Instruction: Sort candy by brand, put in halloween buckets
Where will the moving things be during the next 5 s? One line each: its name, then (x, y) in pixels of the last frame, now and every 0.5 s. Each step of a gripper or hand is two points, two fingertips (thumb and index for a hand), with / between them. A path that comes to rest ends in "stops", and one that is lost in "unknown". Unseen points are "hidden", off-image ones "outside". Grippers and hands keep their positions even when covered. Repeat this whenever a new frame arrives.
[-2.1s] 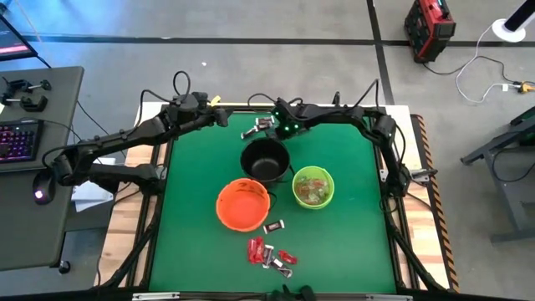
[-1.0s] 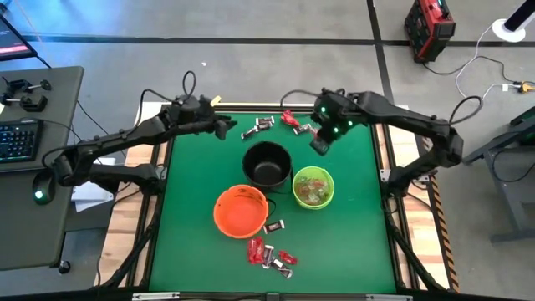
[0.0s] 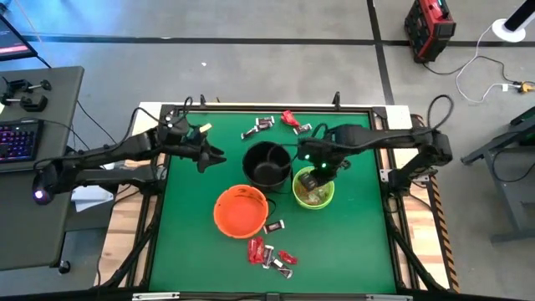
brown Hershey's bar: (249, 132) (249, 132) (249, 132) (249, 132) (249, 132) (249, 132) (249, 132) (249, 132) (248, 133) (240, 134) (225, 139)
robot's left gripper: (224, 154)/(226, 160) (227, 152)/(228, 158) (227, 155)/(228, 162) (227, 157)/(228, 164) (228, 146)/(230, 152) (229, 124)/(233, 131) (239, 127)/(242, 134) (242, 129)/(244, 137) (249, 130)/(248, 139) (239, 135)/(239, 136) (222, 141)/(222, 142)
robot's right gripper: (317, 187)/(317, 187) (315, 191)/(315, 191) (313, 185)/(313, 185) (313, 188)/(315, 187) (300, 189)/(308, 183) (329, 167)/(339, 162) (331, 183)/(340, 181) (315, 184)/(322, 183) (314, 184)/(321, 183) (314, 183)/(321, 181) (314, 177)/(321, 174)

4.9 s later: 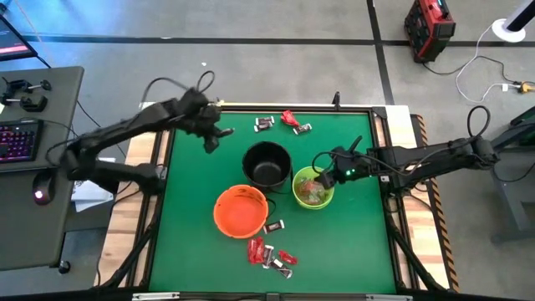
orange bucket: (241, 211) (241, 211) (241, 211) (241, 211) (241, 210) (243, 206) (248, 196) stops
black bucket: (267, 165) (267, 165) (267, 165) (267, 165) (267, 165) (269, 162) (276, 155) stops
brown Hershey's bar: (227, 132) (229, 172) (235, 214) (235, 215) (235, 214) (238, 208) (245, 196) stops
robot's left gripper: (223, 134)/(223, 135) (222, 195)/(222, 196) (233, 203)/(232, 213) (208, 242)/(207, 243) (226, 249)/(226, 249) (225, 233)/(225, 233) (225, 212)/(225, 212) (211, 192)/(211, 192) (209, 180)/(209, 180) (208, 182)/(208, 182) (209, 177)/(209, 177)
robot's right gripper: (314, 179)/(321, 176) (314, 177)/(321, 173) (314, 179)/(321, 174) (315, 179)/(321, 174) (317, 180)/(323, 175) (317, 180)/(323, 175) (314, 183)/(320, 177) (304, 208)/(304, 199) (284, 238)/(281, 226) (280, 273)/(278, 259) (289, 287)/(287, 273)

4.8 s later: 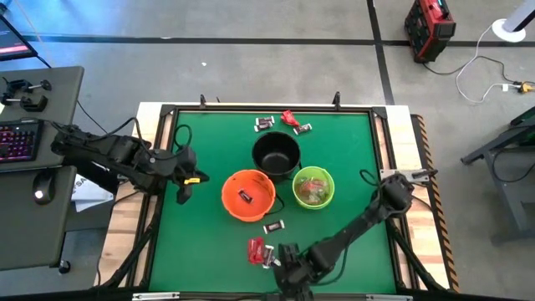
brown Hershey's bar: (281, 267) (281, 267) (281, 267) hidden hidden (285, 274) hidden hidden (283, 188) stops
robot's left gripper: (209, 179)/(209, 179) (210, 178)/(210, 178) (214, 181)/(214, 181) (215, 182)/(215, 182) (215, 182)/(215, 182) (215, 180)/(215, 180) (215, 180)/(215, 180) (212, 189)/(212, 189) (213, 188)/(213, 188) (228, 174)/(228, 174) (232, 145)/(232, 145)
robot's right gripper: (289, 287)/(286, 273) (288, 285)/(286, 272) (288, 280)/(288, 267) (284, 277)/(285, 264) (288, 274)/(288, 268) (296, 247)/(296, 247) (285, 176)/(285, 176) (280, 166)/(280, 166) (301, 197)/(301, 197) (284, 187)/(284, 187) (287, 178)/(287, 178)

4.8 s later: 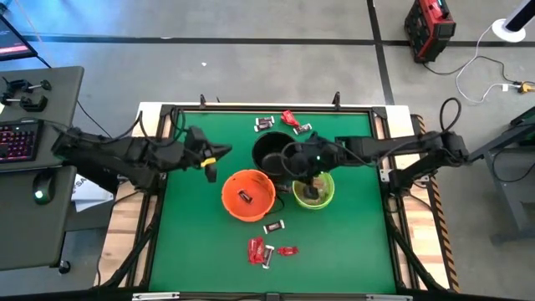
green bucket with candy: (313, 187) (313, 187) (313, 187) (313, 187) (323, 181) (332, 174) stops
robot's left gripper: (232, 148)/(232, 148) (231, 140)/(231, 140) (220, 157)/(220, 157) (217, 157)/(217, 157) stops
robot's right gripper: (285, 179)/(285, 179) (287, 175)/(287, 175) (283, 197)/(283, 197) (281, 198)/(281, 198) (298, 195)/(298, 195) (314, 193)/(314, 193) (286, 204)/(287, 201) (285, 200)/(288, 189) (285, 197)/(288, 186) (282, 197)/(286, 187) (286, 201)/(286, 200)

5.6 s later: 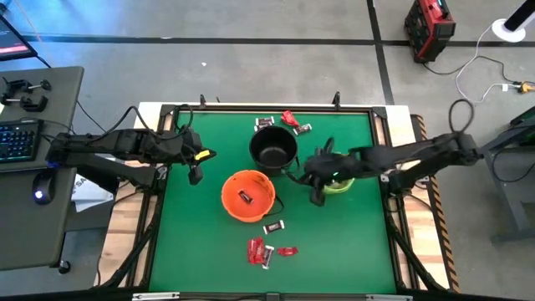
green bucket with candy: (334, 172) (334, 172) (334, 172) (334, 172) (334, 172) (325, 175) (314, 178) (303, 182) (298, 184) stops
brown Hershey's bar: (293, 176) (260, 180) (253, 195) stops
hand on the right: outside outside outside outside outside outside outside outside outside (340, 296)/(359, 273) (337, 298)/(348, 276)
robot's left gripper: (216, 154)/(216, 154) (216, 153)/(216, 153) (216, 152)/(216, 152) (216, 153)/(216, 153) (232, 132)/(232, 132) (250, 118)/(250, 118) (250, 114)/(250, 114) (236, 107)/(236, 107) (238, 112)/(238, 112) stops
robot's right gripper: (298, 182)/(298, 182) (261, 181)/(261, 181) (256, 193)/(258, 183) (317, 153)/(318, 152) (354, 162)/(354, 162) (347, 170)/(347, 170) (323, 174)/(323, 174) (319, 152)/(319, 152) (312, 119)/(313, 118) (306, 123)/(307, 115) (306, 133)/(304, 125)

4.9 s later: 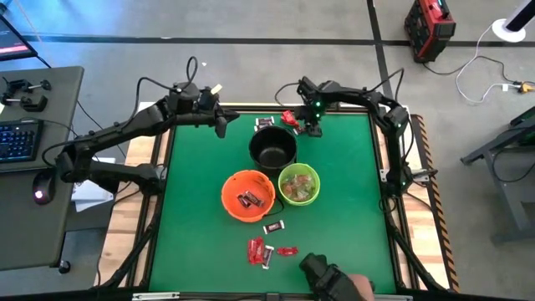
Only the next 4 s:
brown Hershey's bar: (303, 129) (303, 126) (296, 135) (280, 162) (263, 190) (253, 207) (253, 209) stops
robot's left gripper: (239, 115)/(239, 115) (236, 121)/(236, 121) (218, 124)/(218, 124) (216, 125)/(216, 125) (219, 132)/(219, 132) (224, 158)/(224, 158) (243, 230)/(243, 230) (258, 259)/(256, 263) (268, 265)/(260, 272)
robot's right gripper: (305, 132)/(304, 124) (306, 133)/(306, 131) (310, 114)/(310, 114) (274, 162)/(274, 162) (256, 198)/(256, 195) (259, 194)/(260, 180) (287, 192)/(290, 179) (296, 207)/(303, 196) (298, 216)/(306, 206)

